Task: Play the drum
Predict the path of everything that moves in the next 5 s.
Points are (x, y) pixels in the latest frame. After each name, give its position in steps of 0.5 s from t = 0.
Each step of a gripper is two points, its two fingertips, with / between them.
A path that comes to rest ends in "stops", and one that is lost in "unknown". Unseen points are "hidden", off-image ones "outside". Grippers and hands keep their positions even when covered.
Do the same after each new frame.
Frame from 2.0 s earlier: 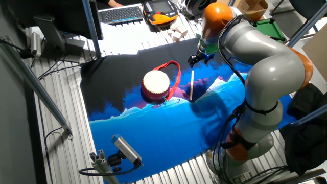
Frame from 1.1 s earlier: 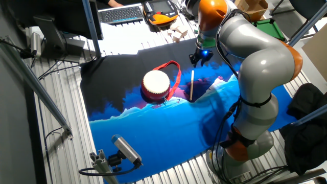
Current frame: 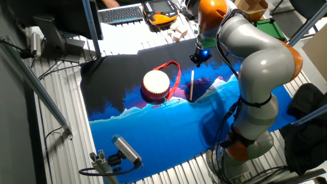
gripper: (197, 66)/(197, 66) (197, 66)/(197, 66) (197, 65)/(197, 65) (197, 66)/(197, 66) (197, 66)/(197, 66) (198, 64)/(199, 64) (194, 65)/(198, 65) (191, 66)/(198, 68) (189, 71)/(196, 72) stops

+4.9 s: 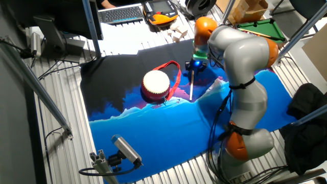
wooden drumstick: (192, 85) (192, 85) (192, 85) (192, 85) (192, 85) (194, 85) (194, 83) (191, 79) (185, 76) (179, 72) (175, 72)
gripper: (189, 72)/(196, 73) (189, 73)/(195, 73) (190, 73)/(194, 74) (190, 73)/(194, 74) (190, 74)/(194, 74) (191, 74)/(193, 74) (192, 72)/(194, 72) (191, 69)/(193, 70) (187, 65)/(189, 67) (184, 64)/(185, 65) (181, 64)/(183, 66)

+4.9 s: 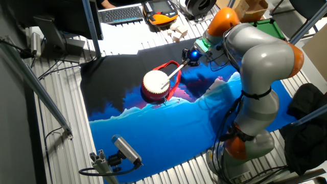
wooden drumstick: (175, 72) (173, 73) (171, 74) (170, 74) (169, 74) (169, 74) (173, 74) (177, 75) (181, 78) (181, 82) (180, 86)
gripper: (182, 64)/(183, 65) (180, 64)/(182, 66) (180, 64)/(181, 66) (179, 65)/(180, 66) (178, 65)/(179, 66) (178, 65)/(179, 67) (179, 65)/(180, 66) (180, 65)/(182, 66) (183, 64)/(185, 64) (181, 63)/(187, 64) (184, 64)/(190, 64)

